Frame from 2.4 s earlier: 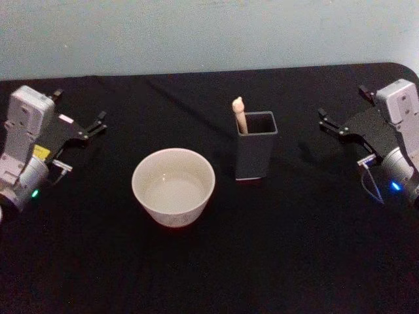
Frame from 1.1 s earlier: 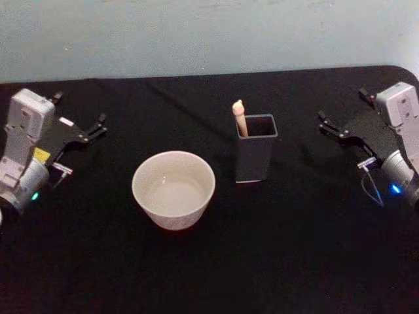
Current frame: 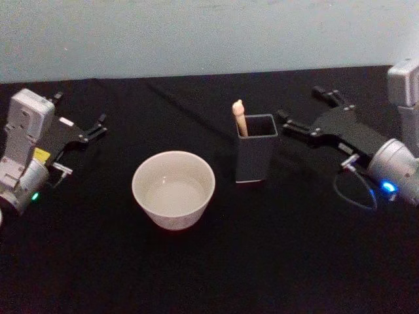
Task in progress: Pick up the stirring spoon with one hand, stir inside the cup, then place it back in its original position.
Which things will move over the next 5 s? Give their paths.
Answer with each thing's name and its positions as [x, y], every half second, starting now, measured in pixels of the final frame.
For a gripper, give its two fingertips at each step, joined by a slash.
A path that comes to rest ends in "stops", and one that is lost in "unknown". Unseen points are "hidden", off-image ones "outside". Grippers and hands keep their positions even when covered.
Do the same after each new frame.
metal spoon with cream handle: [245, 133] [245, 133] [245, 133] [245, 133] [245, 133] [245, 133] [245, 133] [246, 132] [247, 128] [254, 106] [250, 94]
robot's right gripper: [280, 110]/[314, 87] [243, 131]/[274, 104] [231, 123]/[262, 98] [225, 116]/[256, 91] [223, 117]/[254, 92] [224, 116]/[253, 93] [230, 111]/[246, 98] [236, 107]/[242, 102] [238, 103]/[244, 98] [249, 78]/[255, 74] [256, 51]/[263, 47]

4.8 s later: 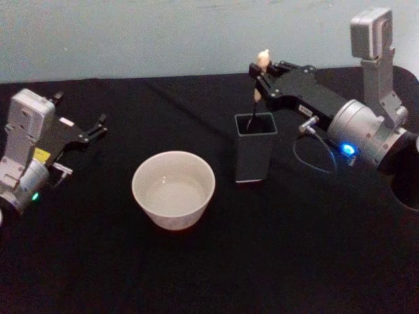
metal spoon with cream handle: [257, 94] [239, 96] [222, 98] [203, 109] [187, 131] [180, 140] [179, 149] [178, 157] [178, 162] [179, 163] [183, 164]
robot's right gripper: [254, 61]/[261, 57] [257, 37]/[265, 32] [228, 47]/[234, 42] [192, 82]/[198, 76] [178, 105]/[184, 99] [173, 117]/[179, 111] [170, 127]/[176, 121] [169, 133]/[175, 126] [170, 136]/[175, 130] [170, 137]/[176, 131] [175, 137]/[181, 131]

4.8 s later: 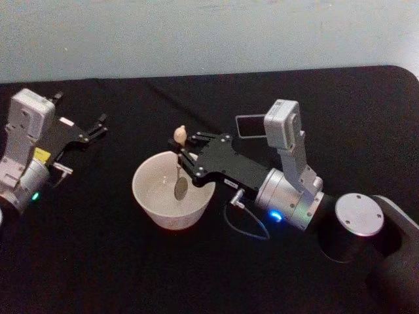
metal spoon with cream handle: [180, 164] [187, 166] [183, 175] [172, 176] [172, 172] [178, 165] [183, 165] [187, 177] [173, 182] [168, 168] [177, 158]
robot's right gripper: [172, 137]/[177, 131] [180, 140]/[185, 133] [174, 154]/[179, 147] [160, 159]/[165, 152] [162, 142]/[168, 136] [172, 136]/[178, 130] [176, 138]/[182, 132] [177, 153]/[183, 147] [163, 160]/[168, 153] [156, 144]/[162, 138] [168, 131]/[174, 125]

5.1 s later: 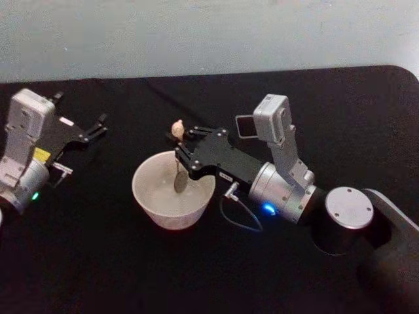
metal spoon with cream handle: [179, 156] [182, 156] [186, 170] [181, 166] [177, 163] [172, 159] [179, 158] [181, 153] [195, 133] [219, 106] [242, 79]
robot's right gripper: [170, 131]/[176, 125] [173, 134]/[179, 128] [177, 149]/[182, 142] [163, 165]/[168, 158] [153, 155]/[158, 148] [162, 136]/[167, 130] [170, 134]/[175, 128] [171, 129]/[177, 123] [173, 108]/[179, 102] [197, 58]/[204, 51] [241, 38]/[248, 33]

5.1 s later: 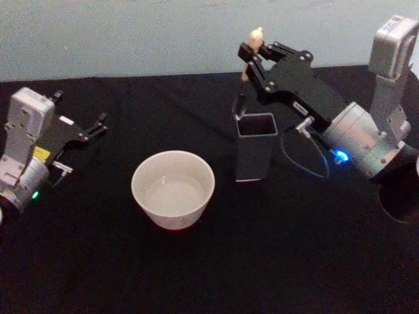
metal spoon with cream handle: [247, 74] [251, 89] [256, 104] [254, 122] [253, 130] [252, 130] [250, 132] [247, 134] stops
robot's right gripper: [246, 43]/[253, 38] [258, 59]/[265, 54] [256, 75]/[263, 70] [250, 98]/[257, 94] [248, 105]/[255, 101] [246, 105]/[257, 98] [237, 110]/[264, 91] [234, 112]/[269, 88] [285, 74]/[327, 59] [289, 108]/[328, 94] [289, 111]/[327, 98]

